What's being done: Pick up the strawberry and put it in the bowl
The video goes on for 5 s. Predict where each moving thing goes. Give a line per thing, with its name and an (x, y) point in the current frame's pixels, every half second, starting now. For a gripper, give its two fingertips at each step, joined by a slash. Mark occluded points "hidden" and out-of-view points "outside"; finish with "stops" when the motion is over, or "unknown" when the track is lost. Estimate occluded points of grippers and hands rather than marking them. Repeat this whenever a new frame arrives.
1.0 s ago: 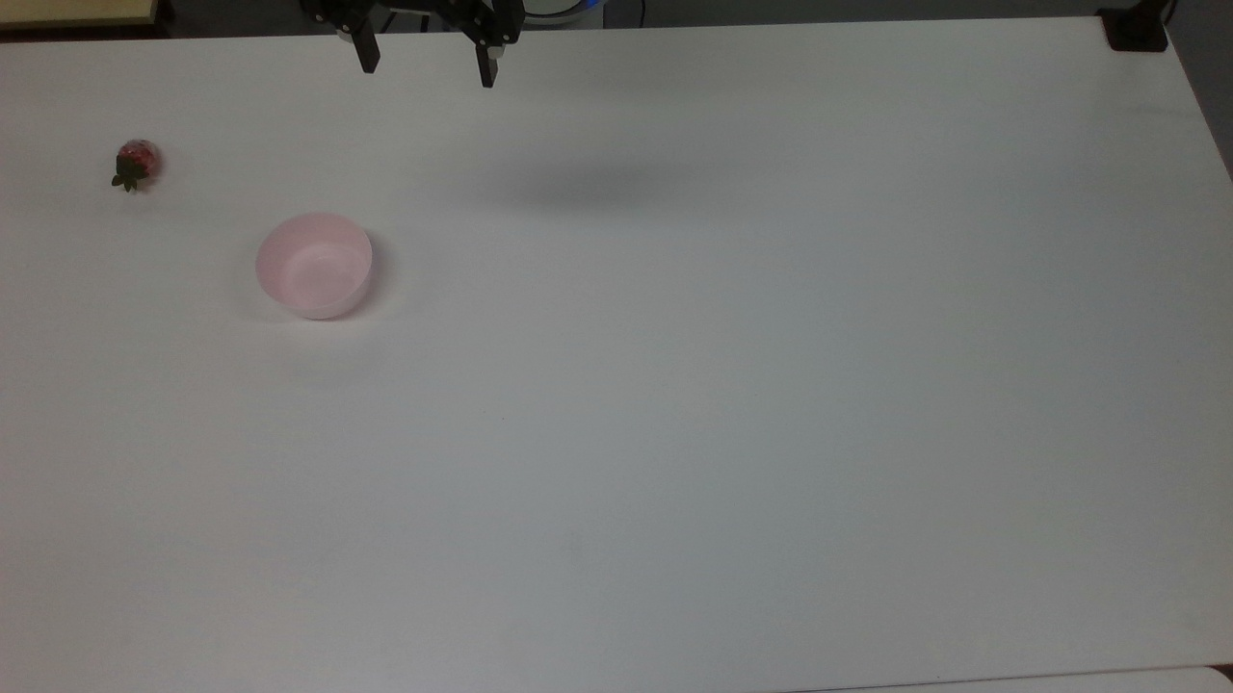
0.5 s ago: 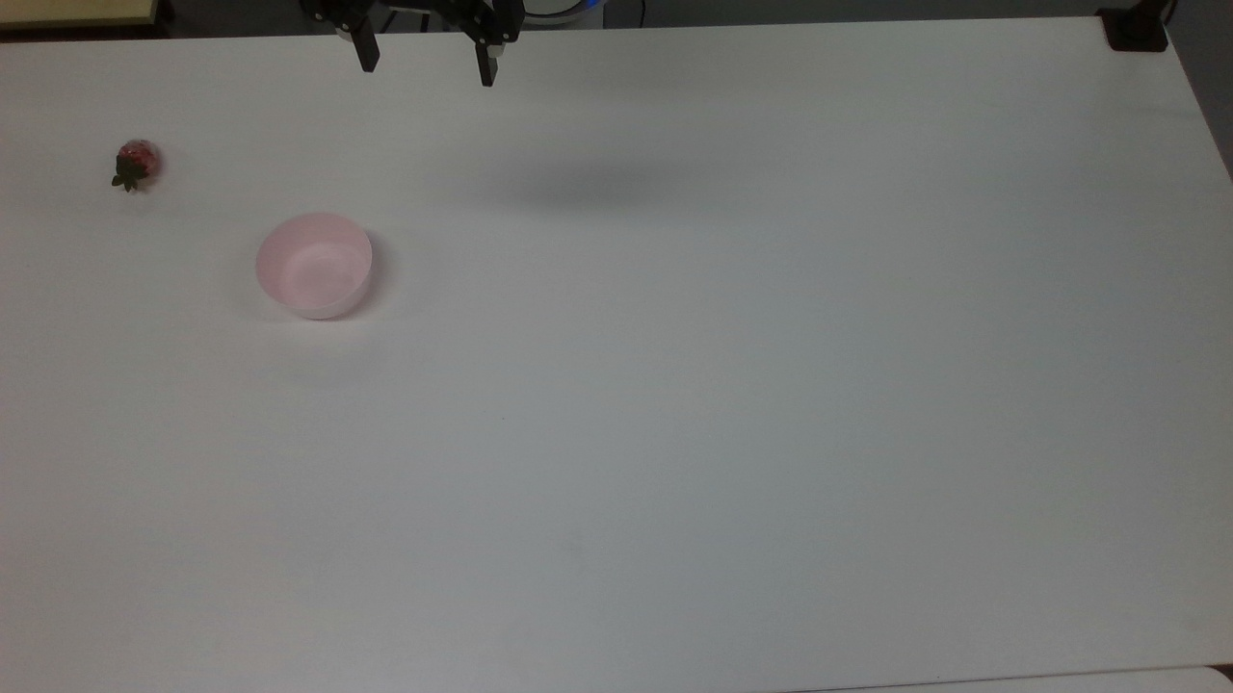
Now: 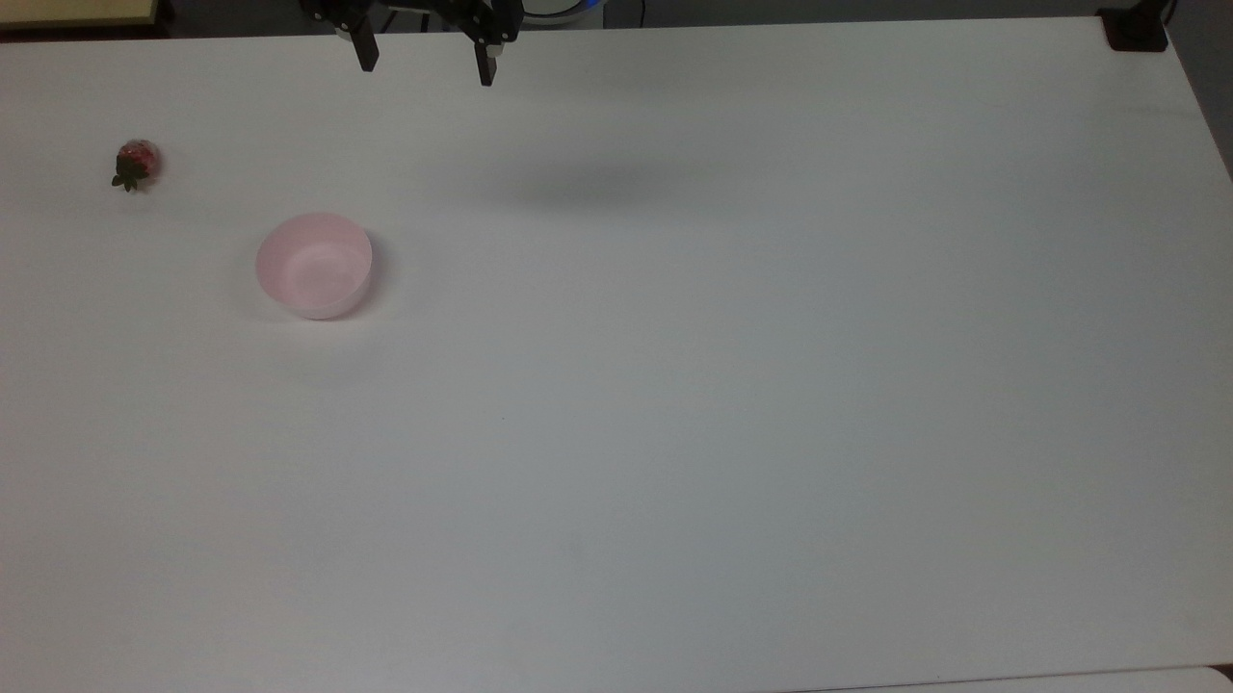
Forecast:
red strawberry: (137, 164) (137, 164) (137, 164) (137, 164) (137, 164) (143, 166) (164, 175) (212, 216) (275, 259) (329, 268) (312, 275)
black robot gripper: (368, 69)/(485, 83) outside outside (63, 85)/(165, 85) (94, 138)/(179, 140) (128, 165)/(188, 166) (148, 177)/(185, 179) (198, 216)/(241, 220) (263, 259)/(304, 263) (241, 256)/(334, 259) (248, 114)/(347, 103)

